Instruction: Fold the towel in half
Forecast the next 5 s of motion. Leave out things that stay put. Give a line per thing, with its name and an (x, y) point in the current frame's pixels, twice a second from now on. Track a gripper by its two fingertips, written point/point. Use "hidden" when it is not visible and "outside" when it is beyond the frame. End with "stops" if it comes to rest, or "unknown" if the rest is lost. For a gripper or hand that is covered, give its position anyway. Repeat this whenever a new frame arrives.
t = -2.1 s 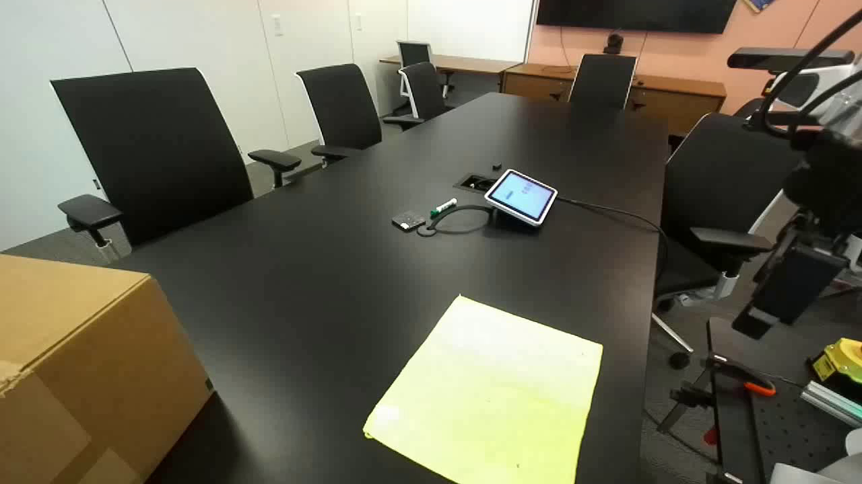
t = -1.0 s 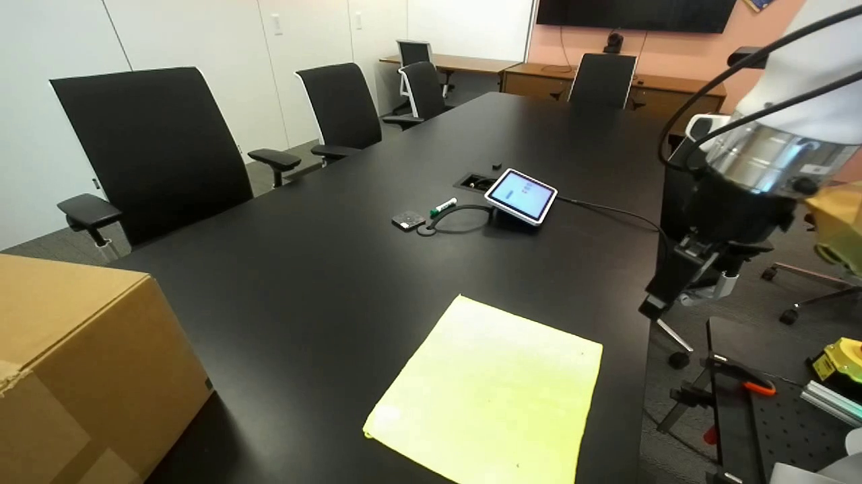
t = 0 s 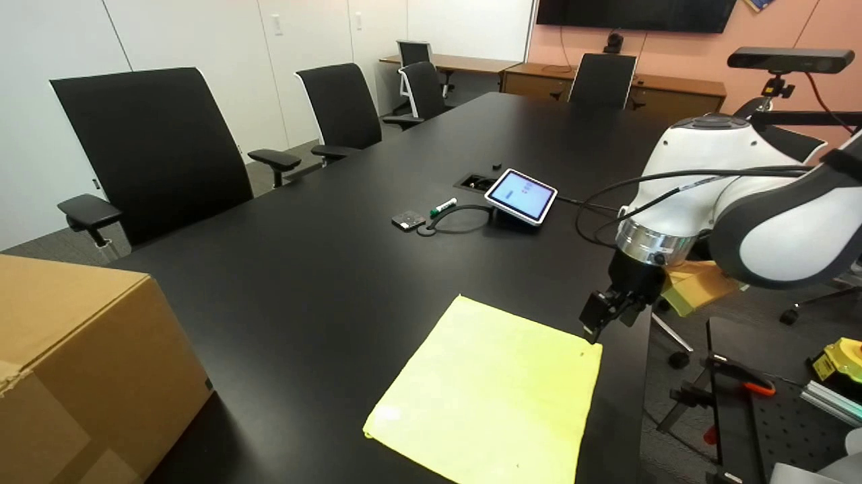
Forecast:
gripper: (623, 323)/(590, 340) (610, 341)/(581, 359) (600, 346)/(574, 365) (597, 331)/(572, 348) (590, 331)/(569, 349) (588, 332)/(570, 354) (584, 335)/(570, 358) (580, 340)/(568, 364) (579, 346)/(574, 355) (584, 352)/(583, 353) (571, 331)/(570, 332)

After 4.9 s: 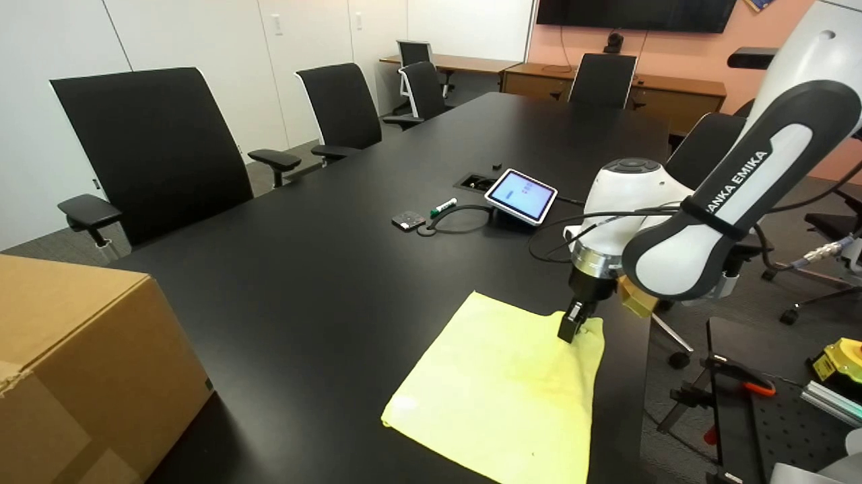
yellow towel: (508, 386) (500, 385) (483, 386) stops
gripper: (574, 335)/(573, 337) (546, 310)/(545, 311) (499, 302)/(497, 303) (491, 297)/(475, 304) (508, 292)/(474, 307) (558, 336)/(524, 367) (587, 384)/(559, 427) (582, 408)/(556, 452) (576, 414)/(554, 459) (571, 418)/(551, 463) (567, 415)/(549, 458)

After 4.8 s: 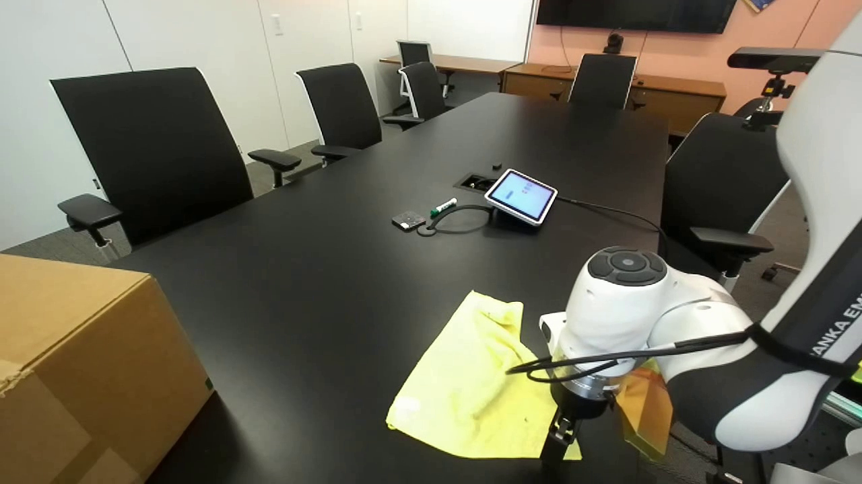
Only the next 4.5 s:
yellow towel: (482, 386) (481, 383) (478, 381) (473, 378) (464, 376) (456, 373) stops
gripper: (569, 417)/(550, 462) (560, 416)/(545, 452) (548, 419)/(543, 430) (534, 407)/(533, 411) (495, 388)/(494, 393) (449, 376)/(447, 381) (413, 362)/(402, 386) (430, 329)/(407, 377) (538, 318)/(512, 361) (641, 320)/(610, 355)

